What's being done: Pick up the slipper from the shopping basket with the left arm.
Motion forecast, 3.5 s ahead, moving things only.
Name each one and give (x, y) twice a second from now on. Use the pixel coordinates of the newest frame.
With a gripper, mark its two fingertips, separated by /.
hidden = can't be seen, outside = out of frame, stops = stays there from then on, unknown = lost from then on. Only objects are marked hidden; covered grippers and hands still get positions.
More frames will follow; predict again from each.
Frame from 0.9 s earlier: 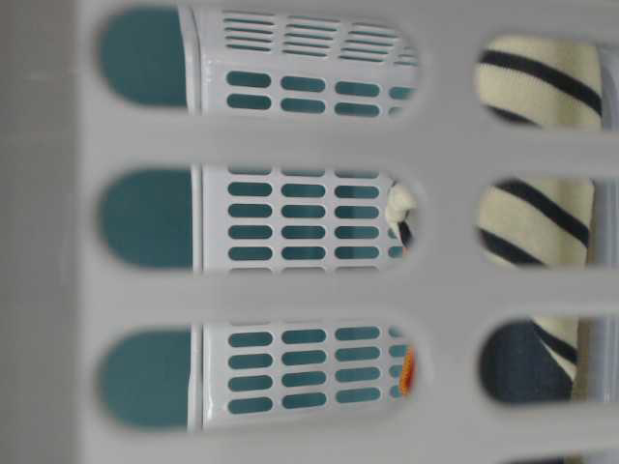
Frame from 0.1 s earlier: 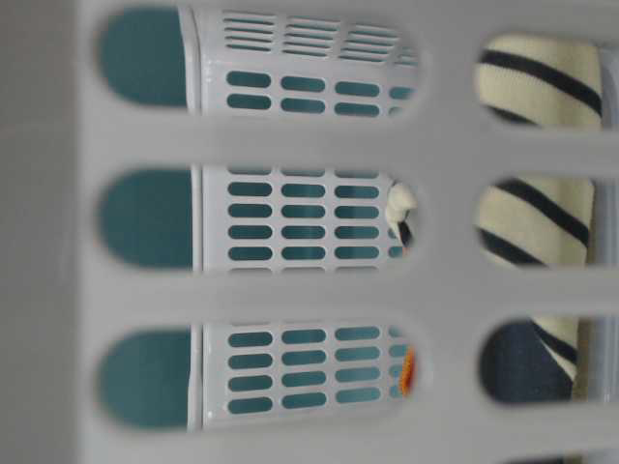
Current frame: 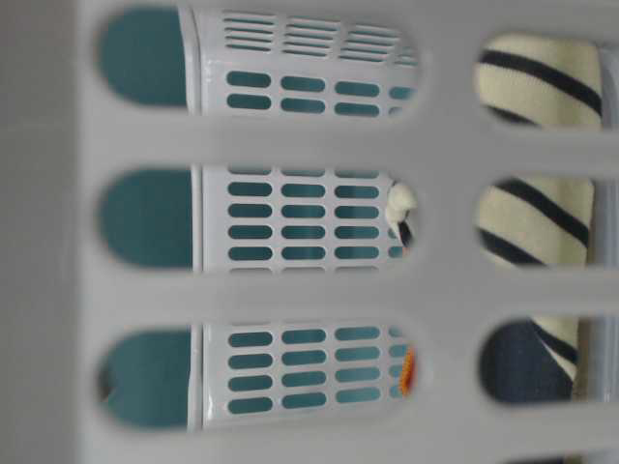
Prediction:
cream slipper with dark stripes: (520, 191) (520, 191) (520, 191) (534, 194) (465, 196) (220, 225) (83, 246) (91, 247)
black two-finger gripper: (109, 379)/(113, 391) (231, 175)/(236, 189) (350, 143)/(351, 177) (476, 152)/(478, 179) (443, 169)/(446, 183) (187, 194)/(189, 208) (45, 215)/(47, 228) (52, 217)/(54, 230)

